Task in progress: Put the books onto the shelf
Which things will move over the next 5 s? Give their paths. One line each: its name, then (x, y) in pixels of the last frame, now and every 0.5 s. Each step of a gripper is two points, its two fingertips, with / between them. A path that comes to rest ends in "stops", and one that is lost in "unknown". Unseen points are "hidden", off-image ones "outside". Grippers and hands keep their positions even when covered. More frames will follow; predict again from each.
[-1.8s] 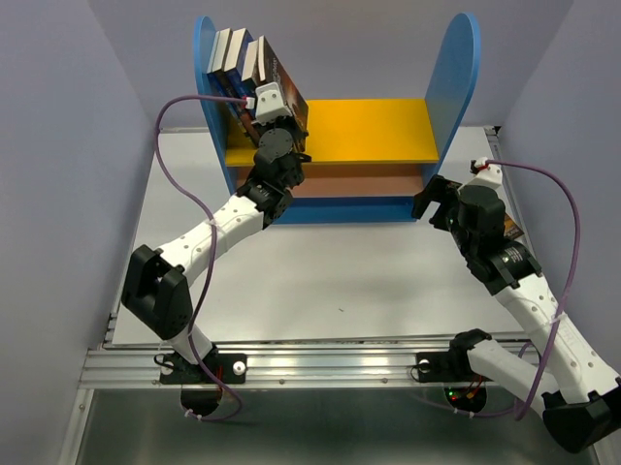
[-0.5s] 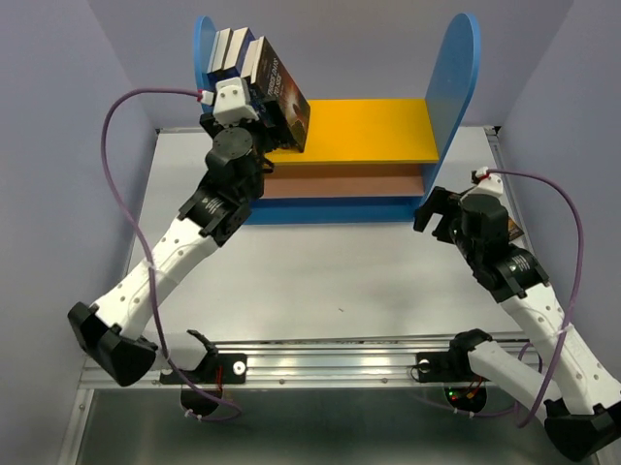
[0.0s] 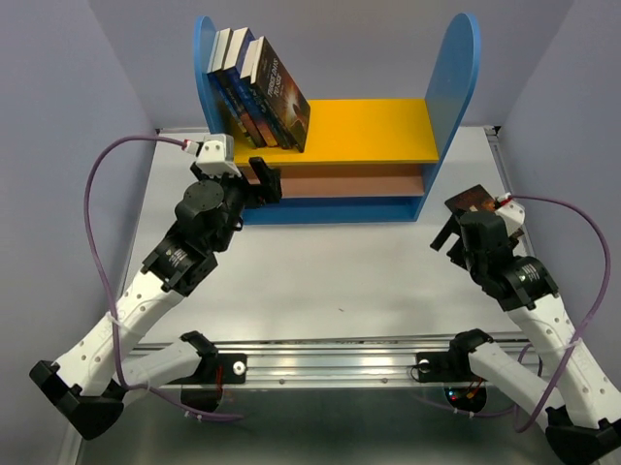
brown Edward Tulane book: (483, 218) (483, 218) (483, 218) (473, 237) (464, 256) (446, 276) (413, 291) (387, 302) (371, 307) stops
robot's left gripper: (241, 169)/(278, 168) (256, 221)/(286, 220) (260, 233)/(289, 230) (263, 234)/(290, 229) (262, 234)/(290, 229) (270, 239)/(297, 235) (284, 255)/(309, 253) (307, 293)/(331, 291) (338, 307)/(357, 306) (346, 300)/(354, 299) (347, 299)/(354, 297)
robot's right gripper: (441, 235)/(474, 254) (457, 240)/(484, 264) (470, 184)/(495, 202) (468, 172)/(493, 187) (467, 204)/(490, 223) (449, 241)/(468, 267) (380, 255)/(401, 279) (371, 267)/(396, 287) (370, 286)/(396, 300) (370, 292)/(393, 304) (370, 292)/(387, 302)

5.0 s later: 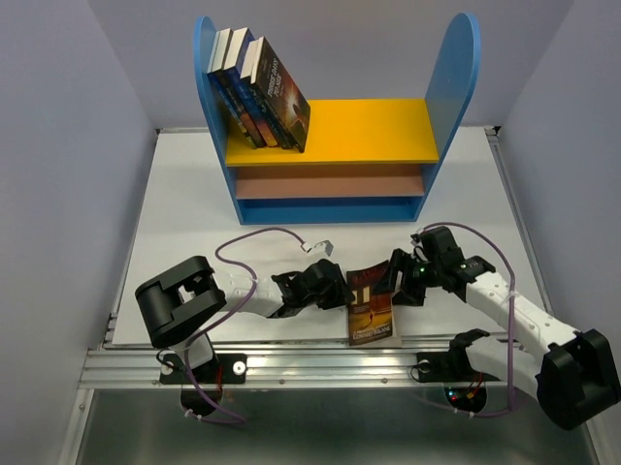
brown Edward Tulane book: (372, 305) (369, 304) (369, 300) (365, 285) (355, 264) (349, 257) (346, 254) (333, 207) (321, 141) (310, 109) (294, 98)
robot's left gripper: (347, 299)/(354, 297) (345, 297)/(352, 295) (342, 296)/(353, 294) (329, 285)/(352, 280) (329, 272)/(344, 273) (332, 263)/(341, 267) (335, 262)/(337, 263) (324, 233)/(327, 235) (322, 148)/(327, 149) (304, 124)/(310, 124) (289, 114)/(295, 114)
robot's right gripper: (370, 292)/(387, 302) (378, 293)/(384, 296) (379, 296)/(379, 296) (376, 277)/(376, 277) (370, 258)/(370, 258) (366, 252)/(366, 252) (366, 250)/(368, 250) (379, 222)/(406, 224) (398, 212)/(429, 216) stops

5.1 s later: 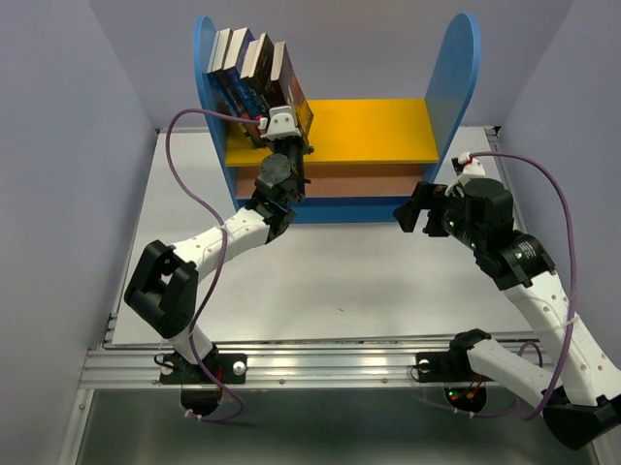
robot's left gripper: (287, 114)/(293, 113) (281, 111)/(287, 110) (278, 111)/(293, 109) (269, 113)/(304, 108) (233, 116)/(273, 108) (208, 124)/(246, 113) (274, 95)/(277, 95) (272, 87)/(273, 87) (269, 90)/(270, 90) (268, 86)/(268, 86) (267, 84)/(267, 84)
robot's right gripper: (396, 210)/(429, 211) (398, 212)/(431, 212) (398, 212)/(431, 213) (392, 216)/(423, 215) (375, 220)/(402, 214) (358, 169)/(362, 168) (334, 139)/(336, 138) (309, 127)/(311, 127) (304, 126)/(306, 125) stops

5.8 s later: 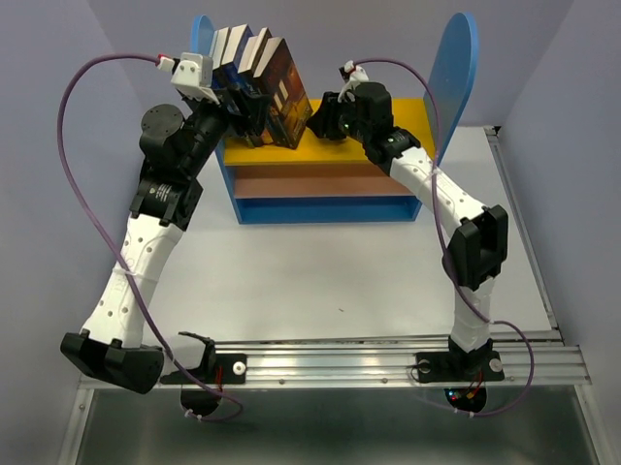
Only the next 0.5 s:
robot's left gripper: (235, 89)/(269, 95) (184, 125)/(223, 119)
robot's right gripper: (308, 121)/(319, 120) (324, 120)/(356, 118)

